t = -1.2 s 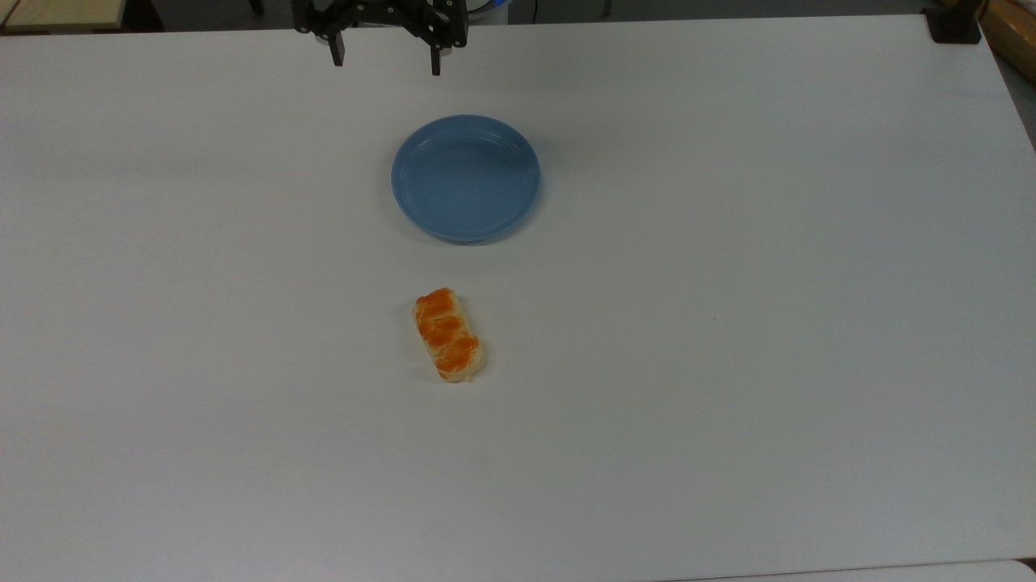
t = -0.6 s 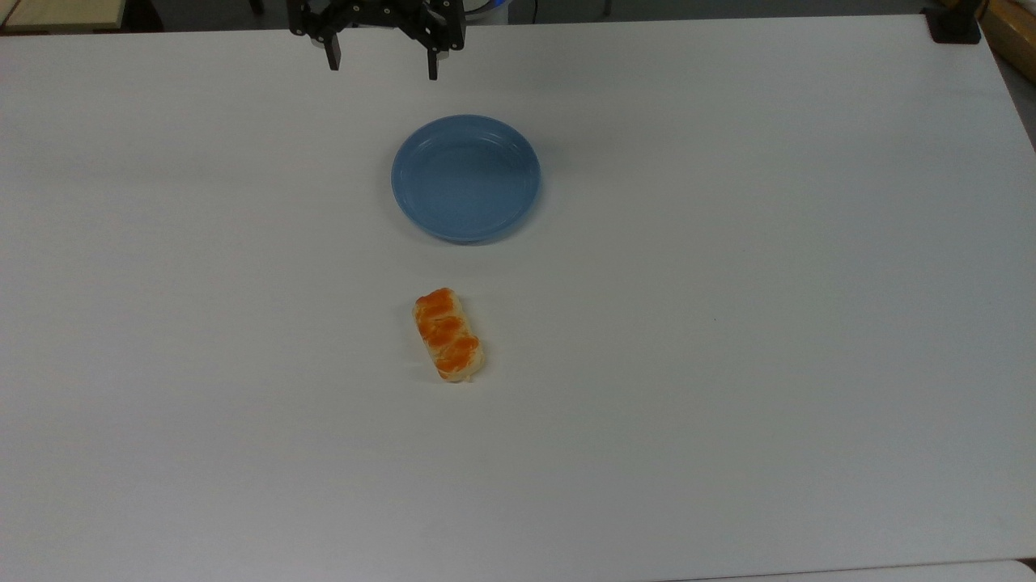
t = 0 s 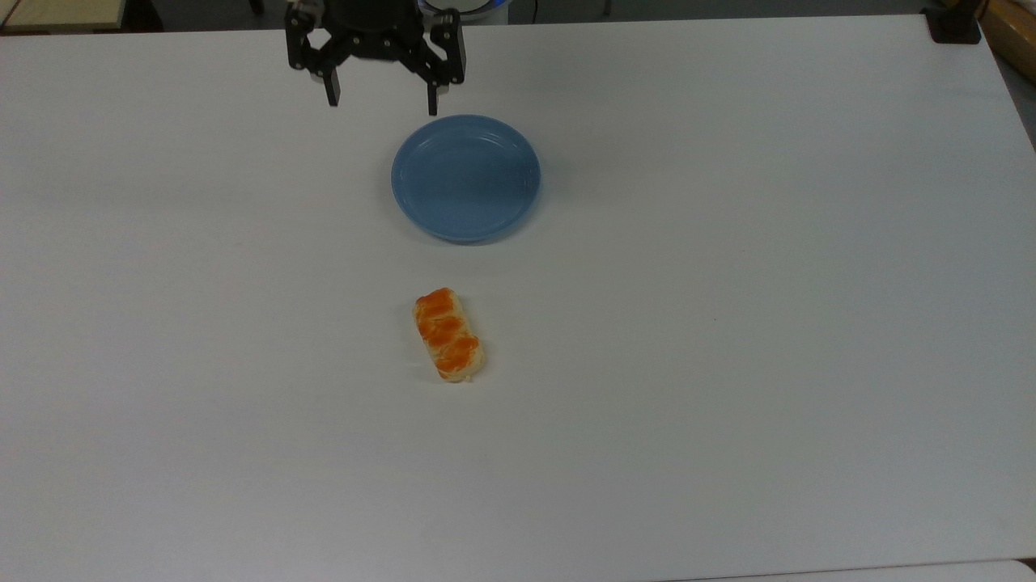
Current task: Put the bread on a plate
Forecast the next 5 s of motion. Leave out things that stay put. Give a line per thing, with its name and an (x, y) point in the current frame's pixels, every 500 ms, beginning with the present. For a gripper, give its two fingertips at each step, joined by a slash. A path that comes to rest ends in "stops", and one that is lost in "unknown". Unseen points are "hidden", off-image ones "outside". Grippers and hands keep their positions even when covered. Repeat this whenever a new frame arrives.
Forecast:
golden toasted bread: (448, 335) (448, 335) (448, 335) (448, 335) (444, 338) (444, 341) (447, 298) (456, 207) (475, 173) stops
black two-finger gripper: (333, 105)/(432, 115) (356, 199)/(449, 203) (383, 292)/(467, 292) (408, 332)/(480, 329) (416, 338)/(464, 336) (423, 340)/(458, 339) (429, 297)/(461, 294) (438, 207)/(472, 203) (449, 169)/(497, 162) (438, 169)/(514, 159) (412, 162)/(497, 160)

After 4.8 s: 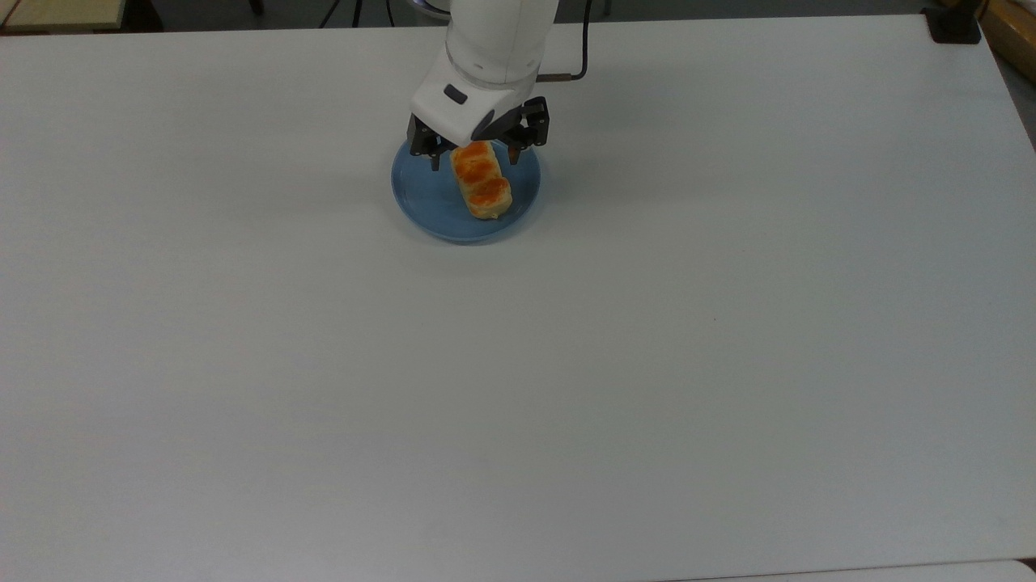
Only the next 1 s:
black two-finger gripper: (434, 170)/(513, 163) (370, 145)/(464, 153) (321, 87)/(421, 94)

